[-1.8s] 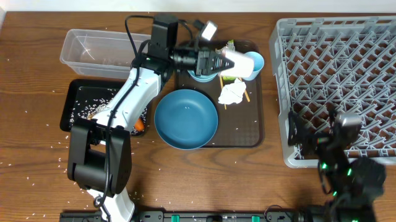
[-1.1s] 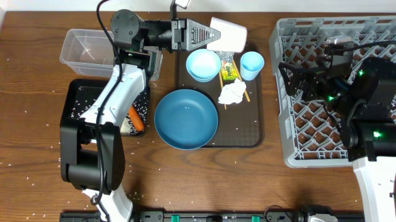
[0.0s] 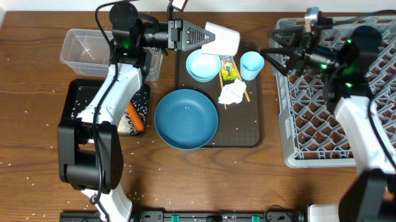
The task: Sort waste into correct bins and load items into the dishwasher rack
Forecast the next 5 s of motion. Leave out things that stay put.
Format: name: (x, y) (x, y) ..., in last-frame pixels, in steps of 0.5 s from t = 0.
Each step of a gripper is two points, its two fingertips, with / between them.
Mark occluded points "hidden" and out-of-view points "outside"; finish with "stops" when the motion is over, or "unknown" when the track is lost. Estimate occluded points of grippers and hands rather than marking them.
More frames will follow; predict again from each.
pale pink cup: (222, 40) (222, 39) (232, 43) (233, 42) (235, 43) (231, 48) (231, 53) (230, 54) (228, 57) (226, 60) (223, 60)
left gripper: (215, 36)/(214, 39) (217, 36)/(215, 38) (226, 38)/(225, 41) (229, 38)/(228, 41) (230, 39)/(228, 42) (226, 45)/(225, 48) (225, 47)/(223, 51) (224, 48)/(223, 51) (224, 50)/(223, 53) stops
right gripper: (261, 52)/(270, 33) (252, 49)/(260, 36) (248, 50)/(257, 38) (237, 54)/(249, 41) (235, 52)/(247, 36) (232, 57)/(245, 39) (228, 63)/(243, 43) (234, 64)/(242, 43) (232, 64)/(237, 46) (230, 65)/(233, 48) (227, 66)/(233, 49)

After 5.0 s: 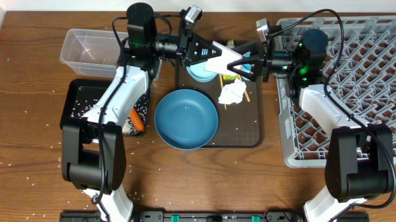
pale pink cup: (223, 60) (223, 61) (235, 59) (258, 48) (273, 43) (276, 39) (282, 36) (285, 44) (311, 31) (317, 70) (316, 89)
right gripper: (227, 66)/(233, 49) (226, 67)/(232, 51) (238, 64)/(243, 48) (263, 53)/(269, 39) (278, 48)/(284, 36) (282, 42)/(288, 35) (287, 38)/(292, 36) (290, 42)/(296, 42) (312, 28)/(318, 30) (311, 65)/(321, 59) (310, 85)/(322, 78)

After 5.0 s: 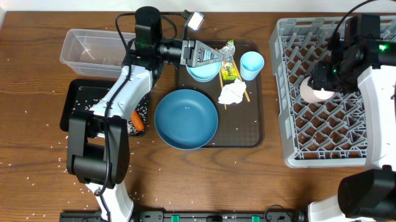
pale pink cup: (316, 89) (309, 110) (306, 111) (303, 113) stops
left gripper: (226, 55)/(225, 57) (226, 55)/(225, 57) (226, 55)/(225, 57) (226, 53)/(225, 55) (230, 43)/(226, 47) (240, 51)/(233, 61) (251, 59)/(239, 74) (255, 60)/(245, 75) (256, 60)/(248, 75) (252, 58)/(246, 74) (249, 55)/(244, 73)
right gripper: (310, 85)/(322, 78) (303, 104)/(316, 99) (298, 102)/(308, 93) (291, 89)/(293, 69) (289, 72)/(296, 53) (289, 75)/(294, 56) (288, 78)/(293, 59) (289, 78)/(294, 60) stops

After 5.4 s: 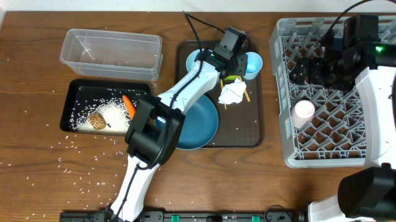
light blue cup: (250, 65) (248, 70) (235, 53) (228, 49) (225, 47) (225, 48) (226, 48) (243, 47) (272, 46) (311, 60) (318, 90)
left gripper: (247, 59)/(243, 73) (249, 65)/(246, 77) (225, 49)/(222, 55) (217, 44)/(215, 49) (214, 42)/(212, 47) (215, 43)/(213, 48) (217, 44)/(215, 49) (214, 42)/(212, 47) (207, 41)/(206, 44) (196, 52)/(194, 55) (192, 56)/(191, 59)
right gripper: (290, 79)/(296, 62) (290, 80)/(296, 62) (284, 63)/(290, 47) (249, 60)/(259, 45) (228, 59)/(243, 42) (222, 58)/(240, 41) (220, 58)/(238, 41) (236, 54)/(253, 40) (266, 49)/(281, 41) (302, 59)/(314, 49) (308, 86)/(322, 78)

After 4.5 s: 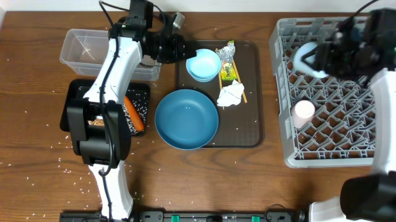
light blue cup: (311, 60) (318, 90) (325, 119) (322, 134) (315, 140) (307, 144) stops
left gripper: (196, 52)/(194, 55) (192, 56)/(191, 59) (189, 59)/(187, 62) (188, 60)/(186, 63) (187, 60)/(185, 63) (187, 61)/(185, 64) (185, 64)/(184, 67) (183, 68)/(181, 71) (182, 69)/(180, 72) (150, 39)/(148, 52) (181, 50)/(177, 58)
right gripper: (302, 59)/(314, 49) (308, 86)/(322, 78) (314, 114)/(329, 108) (310, 129)/(327, 124) (302, 125)/(317, 113) (294, 116)/(305, 97) (274, 89)/(276, 69) (234, 69)/(234, 51) (222, 60)/(222, 43) (222, 58)/(223, 41) (240, 55)/(243, 41)

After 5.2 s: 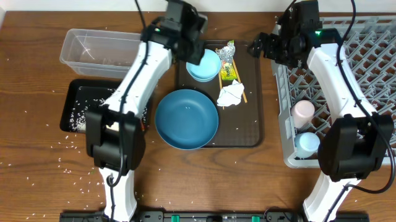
small light blue bowl: (204, 65) (204, 65) (204, 65) (204, 65) (202, 65) (207, 62) (219, 48) (241, 35) (303, 28) hidden hidden
left gripper: (200, 59)/(196, 63) (141, 61)/(137, 66) (81, 64)/(78, 69) (72, 69)/(69, 74) (72, 69)/(70, 74) (76, 69)/(74, 74) (77, 68)/(75, 74) (79, 68)/(77, 73) (82, 67)/(79, 72) stops
right gripper: (249, 53)/(254, 41) (232, 56)/(235, 43) (214, 59)/(216, 45) (207, 62)/(215, 57) (210, 61)/(215, 61) (218, 62)/(223, 60) (232, 50)/(236, 48) (252, 40)/(255, 37) (297, 36)/(301, 33) (323, 42)/(328, 38) (323, 47)/(328, 43)

